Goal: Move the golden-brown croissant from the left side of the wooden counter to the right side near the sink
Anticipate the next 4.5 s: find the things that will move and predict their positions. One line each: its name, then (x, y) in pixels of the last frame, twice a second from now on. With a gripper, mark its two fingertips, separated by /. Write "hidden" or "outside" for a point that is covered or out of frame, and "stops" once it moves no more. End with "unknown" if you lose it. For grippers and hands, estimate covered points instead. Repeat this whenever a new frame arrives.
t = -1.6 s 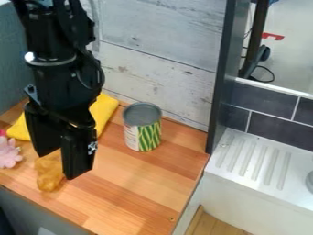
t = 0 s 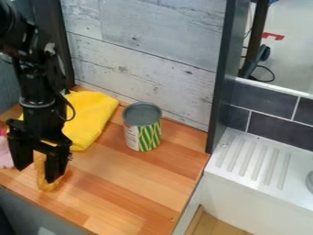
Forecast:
golden-brown croissant: (50, 170) (50, 170) (51, 170) (76, 161) (116, 146) (167, 152) (173, 168) (171, 170) (173, 169) (175, 168)
black robot gripper: (22, 169)/(51, 182) (28, 178)/(57, 188) (36, 183)/(61, 191) (63, 174)/(82, 182) (103, 157)/(120, 168) (153, 162)/(168, 175) (158, 176)/(173, 188) (150, 173)/(167, 187) (143, 164)/(163, 180) (138, 157)/(160, 175)

